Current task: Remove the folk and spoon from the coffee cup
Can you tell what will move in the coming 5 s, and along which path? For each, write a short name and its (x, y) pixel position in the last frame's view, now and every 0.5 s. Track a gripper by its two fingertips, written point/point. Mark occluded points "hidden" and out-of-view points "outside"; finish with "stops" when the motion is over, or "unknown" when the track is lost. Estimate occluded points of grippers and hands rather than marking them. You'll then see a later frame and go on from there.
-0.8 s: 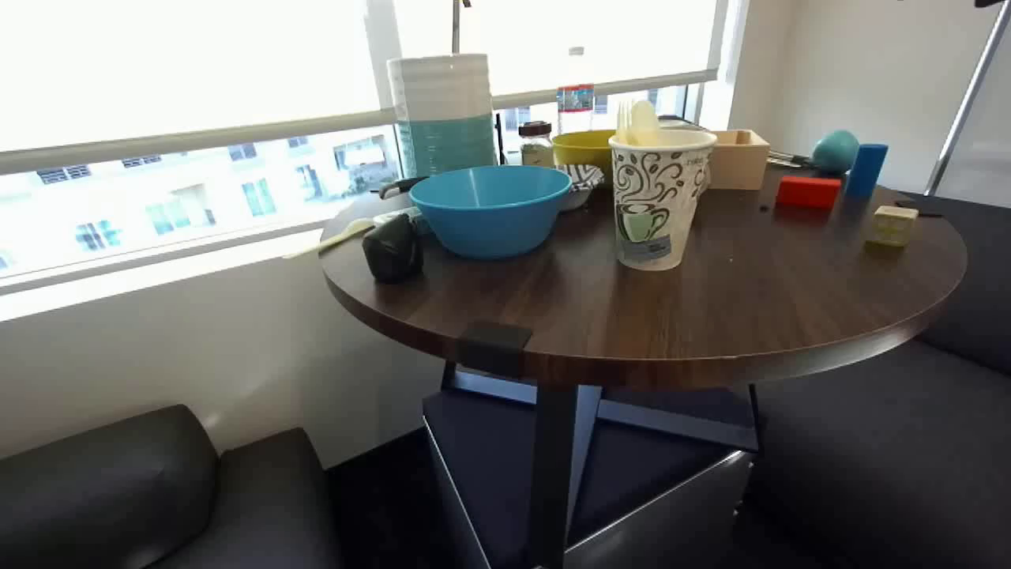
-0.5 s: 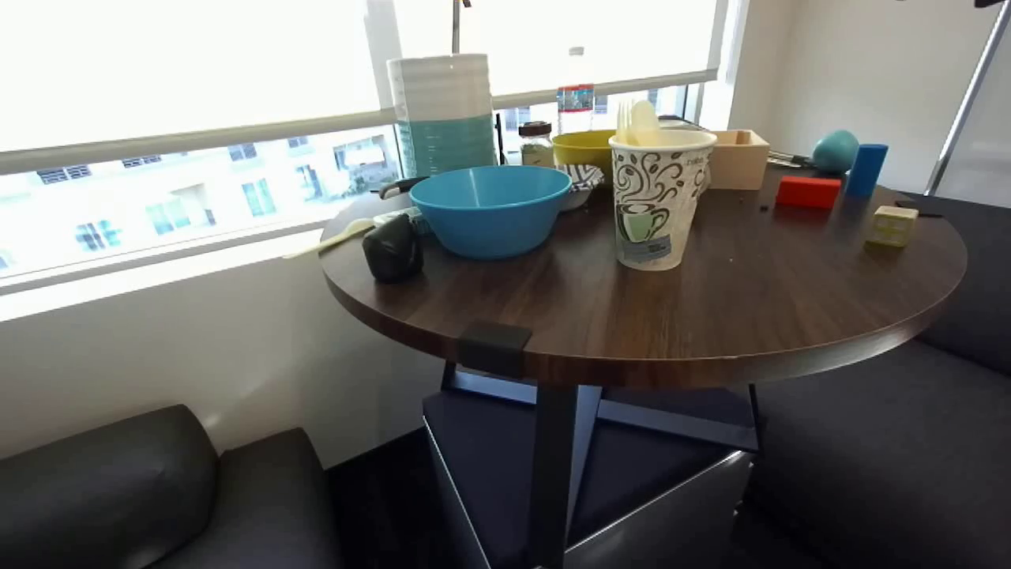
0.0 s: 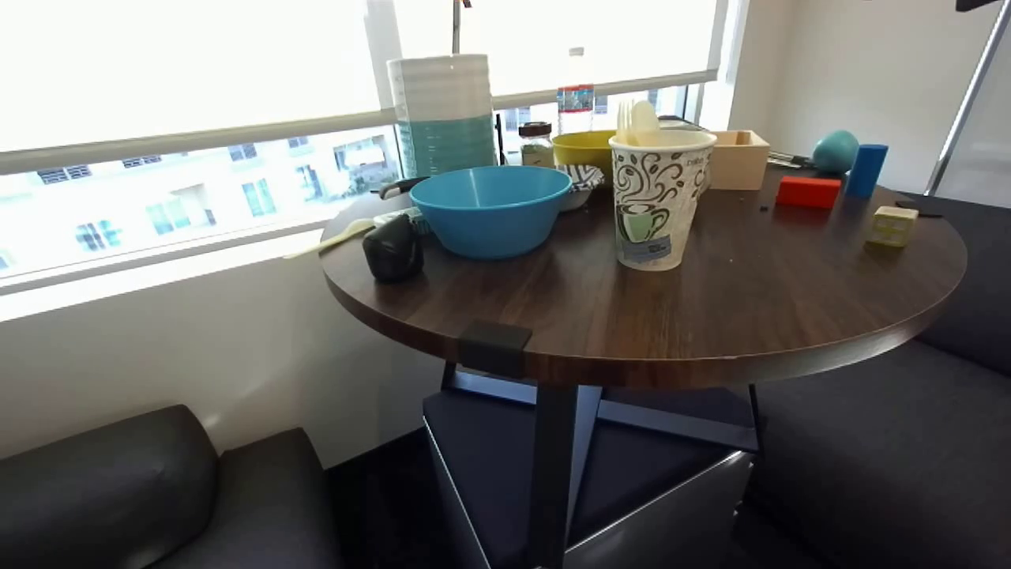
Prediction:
cream plastic fork: (637, 177) (637, 177) (637, 177) (637, 177) (637, 177) (641, 175) (645, 173) (665, 149) (717, 78) (770, 39) (816, 95)
cream plastic spoon: (649, 177) (649, 177) (649, 177) (649, 177) (650, 177) (652, 174) (654, 171) (674, 144) (728, 70) (783, 28) (828, 85)
gripper: (979, 6)/outside (865, 46)/(738, 42) (764, 83)/(651, 78) (690, 104)/(604, 99) (670, 107)/(605, 104) (669, 113)/(612, 111) (642, 122)/(634, 122) (636, 101)/(630, 100) outside outside (789, 31)/(781, 32)

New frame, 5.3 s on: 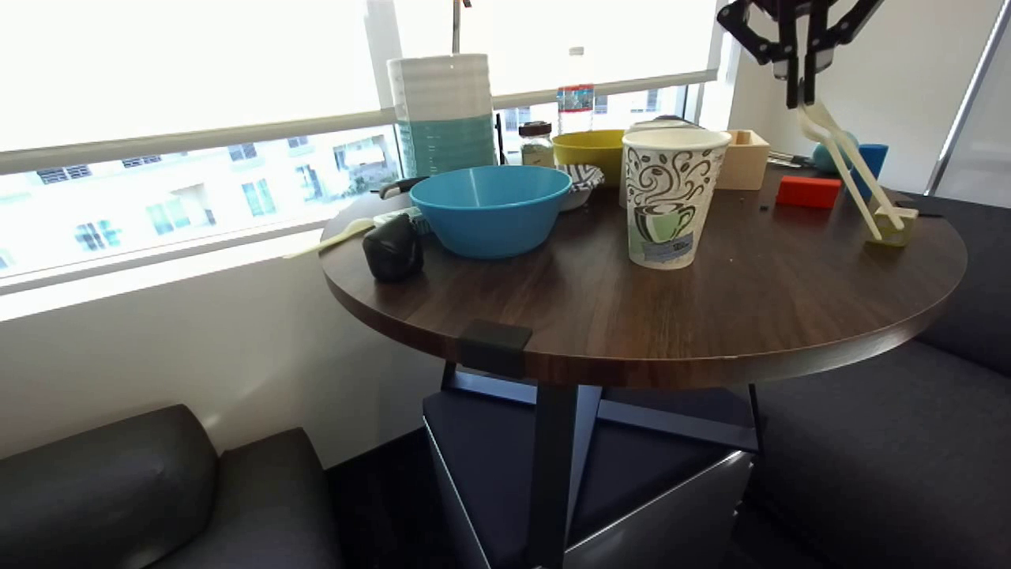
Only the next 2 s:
cream plastic fork: (839, 168) (802, 195) (763, 220) (719, 232) (705, 243)
cream plastic spoon: (848, 156) (812, 188) (775, 217) (734, 230) (726, 246)
gripper: (806, 105)/(798, 106) (794, 151)/(787, 151) (758, 175)/(752, 175) (763, 186)/(750, 185) (796, 163)/(735, 158)

